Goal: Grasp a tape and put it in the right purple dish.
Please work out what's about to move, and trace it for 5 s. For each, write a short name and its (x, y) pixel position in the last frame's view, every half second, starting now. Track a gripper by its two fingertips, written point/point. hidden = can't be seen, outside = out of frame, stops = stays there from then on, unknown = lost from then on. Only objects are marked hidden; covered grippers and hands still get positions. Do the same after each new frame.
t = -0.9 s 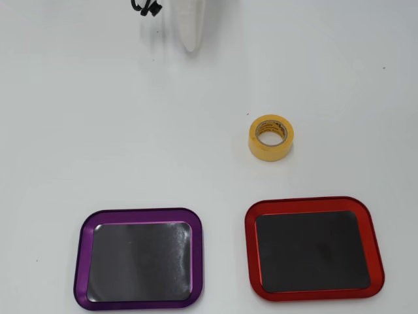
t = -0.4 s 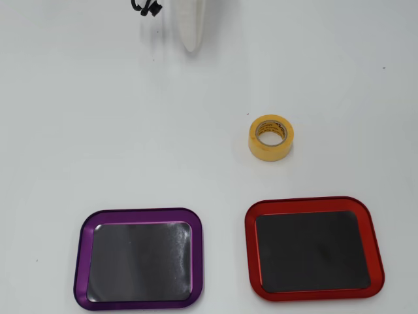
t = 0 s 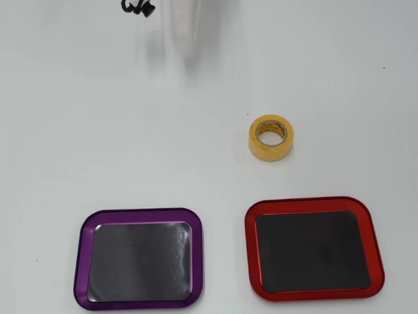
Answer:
yellow tape roll: (271, 137) (271, 137) (271, 137) (271, 137) (271, 137) (271, 137) (273, 135) (274, 131) (270, 117) (240, 115) (165, 220)
gripper: (183, 46)/(183, 46) (224, 39)/(225, 40) (233, 77)/(240, 88) (241, 81)/(250, 91) (245, 102)/(253, 115) (273, 96)/(285, 108) (271, 104)/(283, 115) (267, 110)/(278, 122) (271, 112)/(272, 112) (230, 89)/(230, 89) (170, 212)/(170, 212)

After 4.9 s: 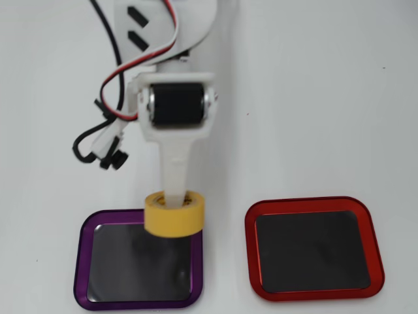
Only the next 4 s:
yellow tape roll: (174, 214) (129, 243) (138, 254) (147, 265) (153, 274) stops
gripper: (185, 191)/(185, 191) (143, 233)/(143, 233) (145, 203)/(147, 218) (121, 29)/(113, 31) outside (180, 12)/(179, 9) (190, 45)/(188, 47) (192, 50)/(192, 50) (189, 50)/(189, 50)

